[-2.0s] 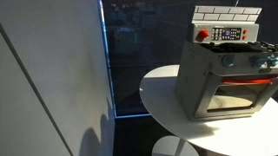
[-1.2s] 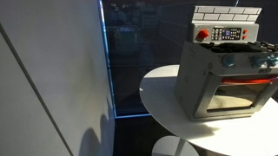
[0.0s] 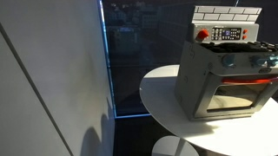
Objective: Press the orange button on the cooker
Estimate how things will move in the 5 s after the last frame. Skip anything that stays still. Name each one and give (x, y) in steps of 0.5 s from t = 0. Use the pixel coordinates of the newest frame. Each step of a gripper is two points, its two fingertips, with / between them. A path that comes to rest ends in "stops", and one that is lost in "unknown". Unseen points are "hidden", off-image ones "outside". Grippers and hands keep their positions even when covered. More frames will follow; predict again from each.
black robot gripper: outside outside outside outside outside (273, 11)/(276, 14) (263, 21)/(276, 24) (255, 27)/(276, 29) (250, 28)/(274, 30) (248, 29)/(272, 30) (246, 30)/(270, 31)

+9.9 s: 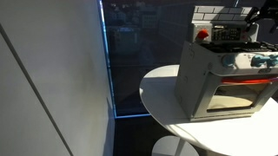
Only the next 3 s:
black robot gripper: (247, 31)/(271, 32) (246, 31)/(269, 33) (251, 29)/(273, 31) (256, 27)/(276, 29) outside outside outside

